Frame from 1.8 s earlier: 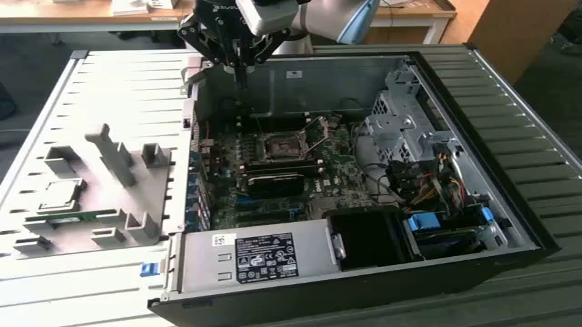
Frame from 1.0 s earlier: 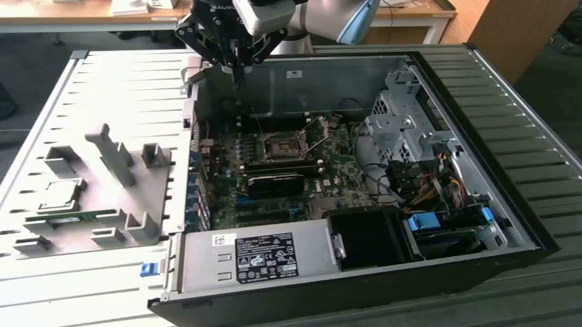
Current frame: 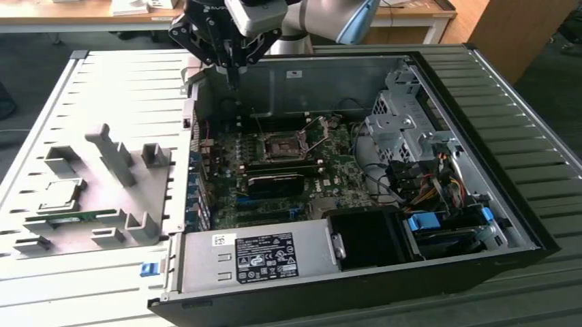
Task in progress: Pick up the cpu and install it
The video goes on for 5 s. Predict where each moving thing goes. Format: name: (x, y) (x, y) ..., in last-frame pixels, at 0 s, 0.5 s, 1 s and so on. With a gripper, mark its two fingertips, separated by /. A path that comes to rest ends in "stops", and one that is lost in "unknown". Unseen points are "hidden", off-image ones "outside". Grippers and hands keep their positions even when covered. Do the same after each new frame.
gripper: (236, 95)/(235, 95) (234, 95)/(232, 95) (232, 95)/(230, 95) (231, 96)/(229, 96) (229, 96)/(228, 96) (228, 96)/(226, 96) (227, 96)/(225, 97) (225, 97)/(223, 97) (222, 97)/(221, 97) (219, 98)/(217, 98) (217, 98)/(215, 98)

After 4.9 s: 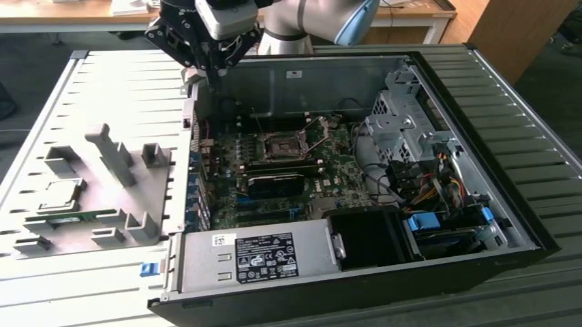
gripper: (217, 98)/(216, 98) (215, 98)/(214, 98) (214, 99)/(212, 99) (212, 99)/(210, 99) (211, 99)/(209, 100) (210, 100)/(208, 100) (209, 100)/(207, 100) (207, 101)/(206, 101) (206, 101)/(205, 101) (204, 102)/(203, 102) (201, 103)/(200, 103)

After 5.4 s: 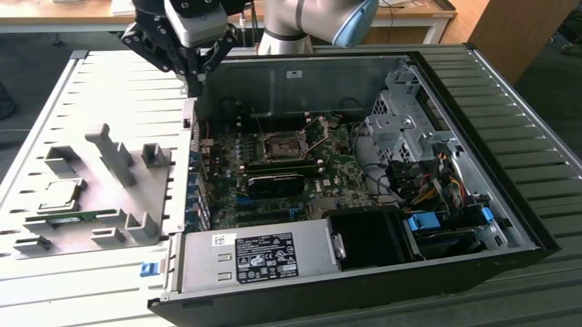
gripper: (198, 103)/(196, 103) (194, 104)/(193, 104) (191, 105)/(190, 105) (189, 106)/(187, 106) (185, 106)/(184, 107) (182, 107)/(181, 107) (180, 108)/(178, 108) (176, 109)/(175, 109) (172, 110)/(171, 110) (170, 111)/(168, 111) (166, 111)/(165, 111)

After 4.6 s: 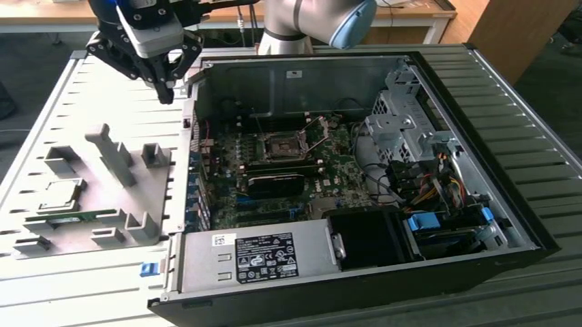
gripper: (169, 111)/(167, 111) (166, 111)/(164, 111) (162, 112)/(161, 112) (159, 113)/(157, 113) (156, 113)/(155, 113) (154, 114)/(152, 114) (151, 114)/(149, 114) (146, 115)/(145, 115) (142, 116)/(140, 116) (136, 117)/(134, 117) (130, 117)/(128, 117)

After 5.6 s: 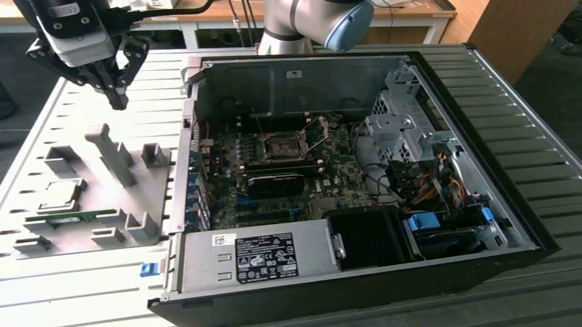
gripper: (122, 118)/(120, 118) (116, 118)/(114, 118) (108, 118)/(106, 118) (97, 119)/(95, 120) (86, 121)/(85, 121) (77, 122)/(75, 122) (61, 123)/(60, 123) (46, 125)/(44, 125) (33, 126)/(31, 126) (18, 128)/(16, 128) (4, 130)/(2, 130)

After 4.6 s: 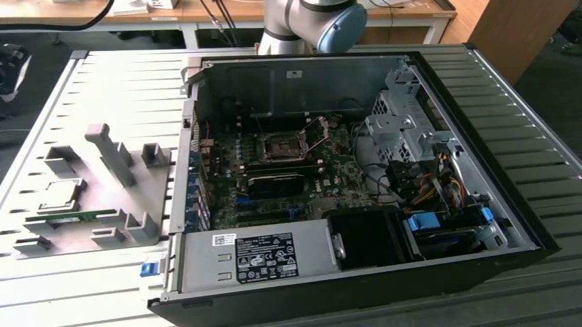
gripper: (15, 129)/(13, 129) (2, 131)/(1, 131) (0, 132)/outside (2, 134)/(1, 134) (4, 138)/(2, 138) (6, 145)/(5, 146) (8, 155)/(6, 155) (11, 161)/(8, 162) (21, 167)/(3, 168) (32, 171)/outside (41, 173)/outside

